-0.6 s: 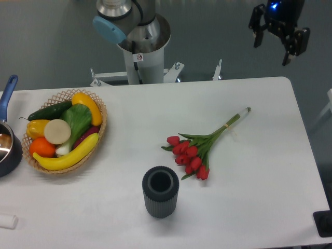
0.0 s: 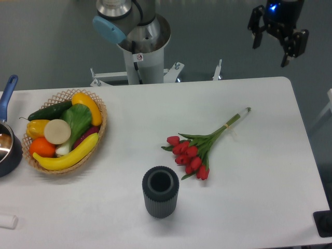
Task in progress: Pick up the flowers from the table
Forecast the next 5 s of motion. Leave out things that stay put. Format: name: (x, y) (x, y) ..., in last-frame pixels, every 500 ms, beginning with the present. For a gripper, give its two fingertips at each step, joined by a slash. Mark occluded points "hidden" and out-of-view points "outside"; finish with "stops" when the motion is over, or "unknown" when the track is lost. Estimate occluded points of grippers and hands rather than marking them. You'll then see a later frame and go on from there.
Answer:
gripper: (283, 64)/(257, 48) (276, 70)/(249, 55) (255, 84)/(228, 69) (251, 101)/(225, 87) (240, 121)/(217, 106) (231, 134)/(208, 119) (227, 144)/(206, 129) (223, 145)/(203, 128) (220, 145)/(200, 128) (215, 145)/(203, 135) (215, 144)/(207, 137)

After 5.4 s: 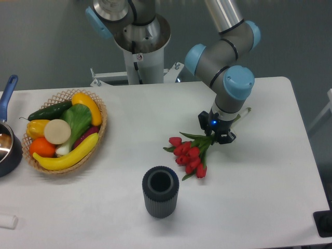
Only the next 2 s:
bouquet of red tulips: (203, 145) (207, 146) (210, 145) (216, 125) (231, 102)
gripper: (214, 143)/(207, 138) (219, 145)/(212, 140) (225, 141)/(217, 136) (234, 122)/(223, 118) (240, 110)/(228, 106)

